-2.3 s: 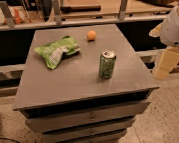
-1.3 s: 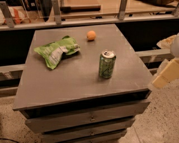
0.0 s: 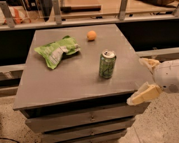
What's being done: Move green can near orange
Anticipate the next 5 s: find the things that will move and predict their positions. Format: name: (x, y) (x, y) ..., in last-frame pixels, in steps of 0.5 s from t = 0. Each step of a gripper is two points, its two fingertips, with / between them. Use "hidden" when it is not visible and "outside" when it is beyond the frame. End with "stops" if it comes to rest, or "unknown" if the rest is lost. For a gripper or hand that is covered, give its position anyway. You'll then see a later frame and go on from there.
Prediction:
green soda can: (107, 64) (107, 64) (107, 64) (107, 64) (107, 64) (107, 64) (107, 64) (108, 63) (109, 62) (118, 58) (128, 52)
robot gripper: (128, 102)/(140, 60) (127, 101)/(139, 59) (120, 95)/(134, 56) (115, 90)/(128, 54) (111, 86)/(122, 53) (107, 84)/(117, 52) (102, 80)/(112, 52) (99, 71)/(109, 55) (101, 68)/(109, 55) (109, 63)/(118, 51) (119, 57)/(128, 45)

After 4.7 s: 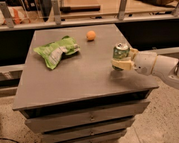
green soda can: (121, 56) (131, 50) (132, 44) (127, 40) (122, 36) (117, 33) (113, 32) (109, 31) (107, 31) (105, 31) (103, 32)
robot gripper: (112, 62)/(121, 49) (122, 54)/(132, 43) (122, 49)/(132, 39) (118, 44)/(127, 35) (114, 39)/(122, 31) (109, 36)/(117, 28) (105, 34)/(113, 27) (102, 34)/(109, 27) (100, 34)/(107, 27) (98, 34)/(105, 27) (96, 34)/(104, 27)

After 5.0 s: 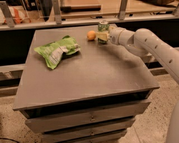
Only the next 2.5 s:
robot gripper: (96, 34)/(104, 27) (96, 35)/(104, 28) (95, 35)/(105, 27) (96, 39)/(111, 27) (97, 42)/(117, 26) (106, 45)/(125, 27)

